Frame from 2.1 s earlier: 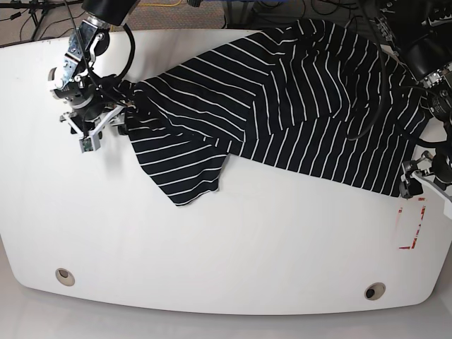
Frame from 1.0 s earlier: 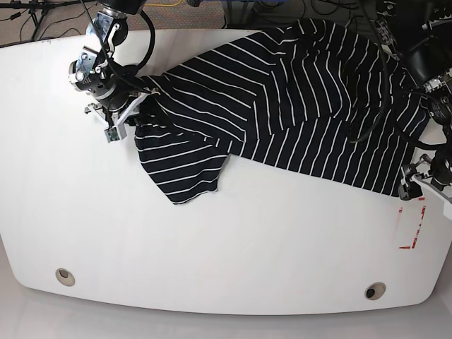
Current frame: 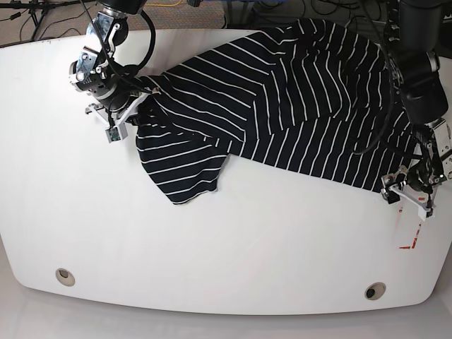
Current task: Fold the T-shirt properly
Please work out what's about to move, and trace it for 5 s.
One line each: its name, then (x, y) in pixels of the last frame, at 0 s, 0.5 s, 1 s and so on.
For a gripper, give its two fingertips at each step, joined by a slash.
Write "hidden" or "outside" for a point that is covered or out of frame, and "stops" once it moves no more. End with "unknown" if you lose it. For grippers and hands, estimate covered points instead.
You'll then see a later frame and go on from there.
navy striped T-shirt: (287, 113) (287, 113) (287, 113) (287, 113) (285, 112) (276, 121) (272, 171) (272, 243) (262, 285) (229, 301) (229, 263)
robot's left gripper: (413, 190)/(388, 198) (415, 185)/(391, 193) (405, 189)/(380, 195) (394, 190)/(385, 192) (382, 189)/(381, 189) (392, 213)/(390, 213) (407, 266)/(406, 266) outside outside outside outside
robot's right gripper: (141, 124)/(140, 124) (140, 124)/(140, 124) (141, 125)/(140, 125) (141, 125)/(140, 125) (134, 138)/(133, 138) (119, 158)/(118, 158) (88, 206)/(87, 206) (61, 292)/(60, 293) outside outside (11, 277)/(10, 277)

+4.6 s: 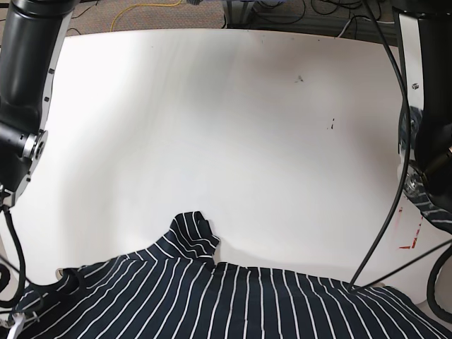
navy striped T-shirt: (222, 304) (230, 253) (235, 208) (235, 173) (237, 170) (239, 192) (237, 226) (233, 264) (229, 294) (225, 286) (222, 278)
robot's left gripper: outside outside/(451, 311) (433, 210)/(432, 210) (419, 142)/(418, 142) (415, 131)/(414, 131) (422, 223)/(421, 223) (432, 312)/(430, 312) outside outside stops
robot's right gripper: outside (18, 251)/(17, 252) (48, 157)/(47, 157) (75, 102)/(74, 103) (80, 94)/(79, 94) (62, 157)/(61, 157) (41, 243)/(40, 243) outside outside outside outside

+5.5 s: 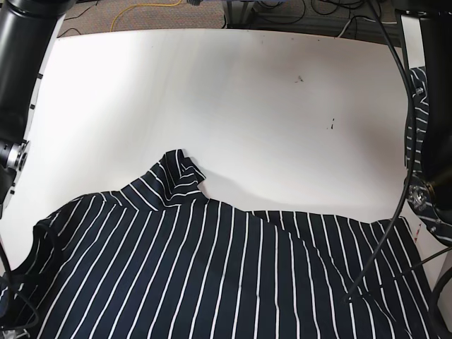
navy striped T-shirt: (219, 270) (220, 288) (218, 299) (216, 286) (227, 240) (231, 200) (233, 173) (236, 161) stops
robot's left gripper: outside outside outside outside (432, 293)/(431, 293) (420, 200)/(419, 199) (409, 131)/(408, 130) (411, 111)/(410, 111) (396, 136)/(395, 136) (398, 142)/(397, 142) (387, 146)/(379, 141)
robot's right gripper: outside outside outside outside (13, 244)/(12, 244) (43, 172)/(42, 172) (75, 117)/(74, 117) (87, 91)/(86, 91) (85, 109)/(84, 109) (87, 114)/(86, 115) (96, 117)/(76, 122)

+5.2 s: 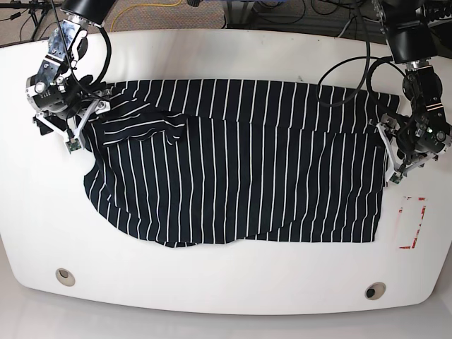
navy striped T-shirt: (238, 160) (238, 160) (238, 160) (238, 160) (237, 160) (235, 159) (234, 159) (234, 153) (238, 130) (241, 122) (242, 121)
robot's left gripper: (395, 156)/(377, 146) (423, 181)/(402, 173) (427, 147)/(407, 142) (411, 132)/(392, 127) (407, 129)/(389, 125) (396, 123)/(379, 119) (374, 121)/(373, 121) (379, 110)/(378, 110) (393, 76)/(392, 76) (401, 78)/(398, 76) (415, 105)/(398, 95)
robot's right gripper: (101, 116)/(67, 126) (74, 115)/(37, 118) (78, 97)/(52, 94) (93, 95)/(70, 91) (89, 99)/(78, 97) (86, 98)/(80, 97) (86, 98)/(80, 97) (85, 90)/(82, 89) (85, 65)/(82, 65) (93, 56)/(80, 58) (93, 82)/(62, 85)

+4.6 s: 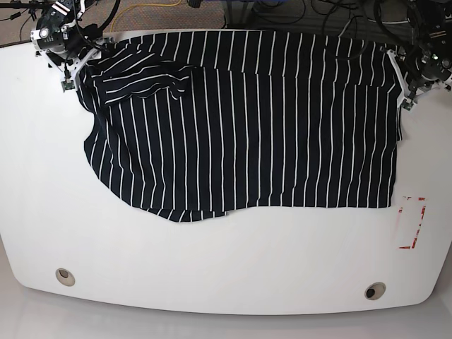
robot's left gripper: (405, 83)/(396, 78) (417, 112)/(400, 102) (420, 124)/(402, 115) (420, 124)/(401, 114) (420, 124)/(401, 114) (419, 123)/(401, 114) (419, 123)/(401, 113) (418, 119)/(400, 109) (418, 119)/(400, 109) (418, 119)/(400, 109) (421, 130)/(403, 121)
robot's right gripper: (94, 58)/(74, 60) (94, 88)/(63, 92) (106, 103)/(75, 106) (132, 93)/(102, 97) (122, 92)/(119, 93) (119, 104)/(117, 105) (130, 117)/(128, 117) (127, 128)/(125, 128) (121, 133)/(119, 134) (122, 135)/(115, 137) (120, 142)/(84, 148)

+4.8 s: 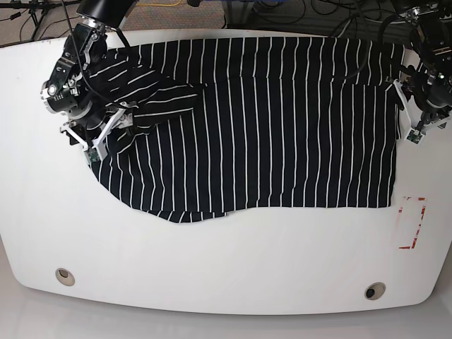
robot's left gripper: (419, 120)/(401, 110) (422, 157)/(403, 149) (428, 180)/(408, 173) (426, 171)/(407, 164) (426, 173)/(406, 166) (408, 189)/(390, 187) (404, 197)/(381, 202) (395, 196)/(374, 202) (374, 199)/(372, 200) (378, 208)/(377, 208) (382, 214)/(380, 214)
robot's right gripper: (132, 135)/(101, 142) (112, 164)/(77, 168) (114, 198)/(82, 198) (121, 205)/(93, 202) (132, 199)/(120, 197) (125, 193)/(122, 192) (125, 191)/(122, 191) (124, 191)/(121, 190) (124, 191)/(121, 191) (114, 195)/(111, 195) (92, 198)/(89, 198)

